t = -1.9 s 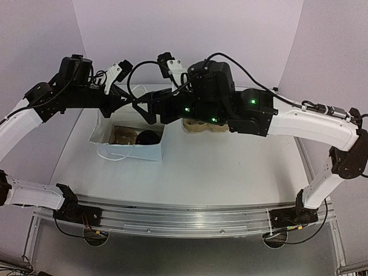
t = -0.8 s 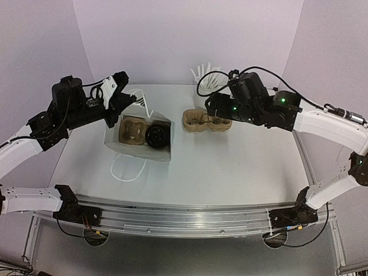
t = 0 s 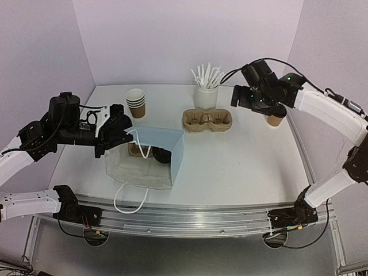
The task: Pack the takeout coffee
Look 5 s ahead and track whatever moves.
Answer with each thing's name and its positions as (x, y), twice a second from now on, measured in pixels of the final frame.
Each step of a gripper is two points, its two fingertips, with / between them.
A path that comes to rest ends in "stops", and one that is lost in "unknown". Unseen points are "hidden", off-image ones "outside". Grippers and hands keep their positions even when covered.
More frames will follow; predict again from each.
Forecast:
light blue paper bag: (145, 158) (146, 154) (147, 151) (148, 151) (148, 151) (148, 150) (147, 145) (149, 141) (150, 141) (150, 141) (148, 137)
coffee cup with black lid: (163, 152) (162, 150) (163, 148) (164, 147) (164, 146) (164, 146) (164, 141) (166, 137) hidden hidden hidden
coffee cup with black lid: (277, 115) (277, 115) (277, 115) (277, 115) (278, 115) (277, 115) (271, 114) (242, 109) (173, 126) (138, 138) (136, 135)
brown pulp cup carrier: (151, 147) (151, 144) (152, 141) (153, 140) (153, 140) (153, 139) (152, 136) (154, 133) hidden hidden hidden
left gripper: (133, 136)/(133, 139) (133, 134)/(133, 136) (135, 132)/(134, 134) (135, 132)/(134, 134) (135, 131)/(134, 133) (135, 130)/(135, 132) (137, 122)/(136, 124) (141, 118)/(140, 121) (142, 114)/(141, 117) (142, 113)/(141, 115) (139, 111)/(138, 114)
right gripper: (232, 105)/(250, 107) (266, 98)/(289, 104) (269, 102)/(289, 107) (271, 106)/(288, 109) (271, 108)/(288, 111) (271, 109)/(287, 112) (265, 106)/(281, 110) (242, 110)/(244, 98) (172, 135)/(174, 115) (135, 148)/(140, 126) (133, 145)/(138, 122)

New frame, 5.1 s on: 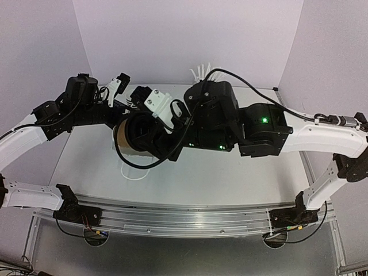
light blue paper bag: (147, 135) (152, 137) (153, 140) (153, 142) (149, 140) (147, 143) (148, 146) (148, 146) (149, 144) (146, 140) (144, 137)
coffee cup with black lid: (136, 133) (141, 147) hidden hidden hidden hidden hidden hidden hidden hidden hidden
left gripper: (137, 111)/(137, 113) (140, 114)/(139, 116) (142, 114)/(142, 116) (144, 115)/(144, 117) (144, 116)/(144, 118) (146, 115)/(145, 118) (146, 117)/(145, 119) (145, 116)/(145, 118) stops
right gripper: (133, 143)/(137, 120) (138, 156)/(144, 137) (137, 155)/(143, 136) (136, 154)/(142, 135) (133, 151)/(141, 133) (133, 149)/(144, 133) (134, 149)/(147, 135) (135, 143)/(151, 133) (135, 141)/(153, 132) (133, 138)/(151, 130) (132, 136)/(150, 128)

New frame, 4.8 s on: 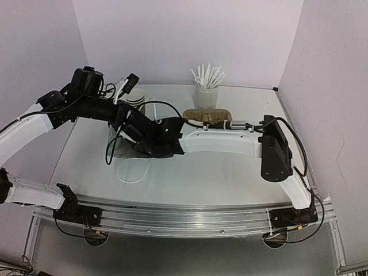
right gripper: (132, 136)/(149, 128) (133, 136)/(151, 129) (134, 135)/(153, 130) (134, 134)/(155, 130) (135, 134)/(156, 131) (133, 135)/(157, 131) (130, 142)/(154, 134) (128, 147)/(150, 137) (133, 154)/(150, 141) (150, 171)/(159, 155) (153, 172)/(158, 158)

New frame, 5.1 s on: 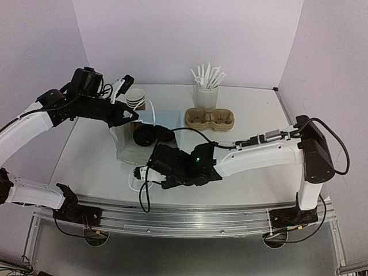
light blue paper bag: (147, 139) (145, 137) (144, 136) (147, 135) (153, 135) (159, 136) (161, 132) stops
left gripper: (139, 116)/(138, 118) (138, 114)/(138, 117) (138, 110)/(137, 112) (139, 104)/(138, 106) (142, 97)/(141, 100) (145, 90)/(144, 93) (142, 86)/(141, 88) (139, 93)/(139, 96) (139, 94)/(138, 97) (131, 95)/(131, 98) (116, 98)/(116, 101)
right gripper: (152, 170)/(156, 158) (150, 165)/(153, 158) (150, 154)/(152, 149) (150, 143)/(152, 139) (151, 135)/(153, 132) (152, 128)/(154, 124) (146, 123)/(148, 119) (143, 124)/(150, 116) (142, 117)/(150, 108) (155, 109)/(163, 98) (197, 92)/(202, 85)

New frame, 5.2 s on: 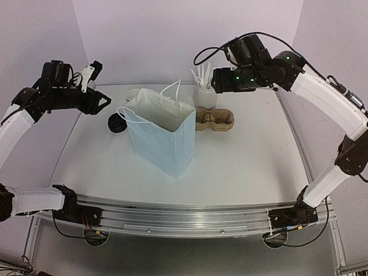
light blue paper bag: (161, 132) (161, 132) (158, 135) (153, 138) stops
white wrapped straw: (202, 85) (202, 85) (202, 85) (202, 85) (202, 85) (202, 85) (202, 85) (202, 85) (202, 85) (202, 86) (205, 78)
left gripper: (111, 99)/(110, 102) (123, 124)/(122, 128) (131, 120)/(129, 124) (134, 116)/(133, 120) (136, 112)/(135, 116) (138, 108)/(137, 112) (133, 112)/(132, 116) (126, 118)/(124, 123) stops
right gripper: (212, 87)/(215, 81) (198, 107)/(202, 103) (187, 122)/(192, 118) (178, 136)/(182, 133) (178, 140)/(183, 136) (188, 133)/(193, 130) (210, 71)/(215, 70) (191, 72)/(196, 74) (188, 76)/(195, 80) (192, 79)/(195, 80) (199, 66)/(201, 66)

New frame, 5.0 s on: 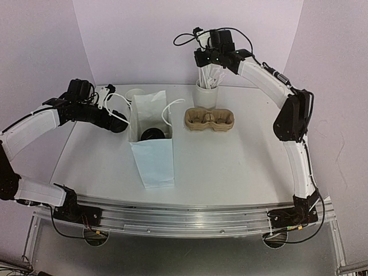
white wrapped straw: (205, 77) (208, 61) (206, 71) (207, 79) (207, 82) stops
right gripper: (199, 65)/(201, 65) (205, 48)/(207, 48) (203, 59)/(205, 59) (203, 65)/(207, 66) (204, 64)/(209, 67) (205, 61)/(210, 66) (205, 68)/(211, 73) (213, 72)/(218, 77) (219, 75)/(223, 79) (221, 77)/(223, 79) (224, 74)/(226, 76)

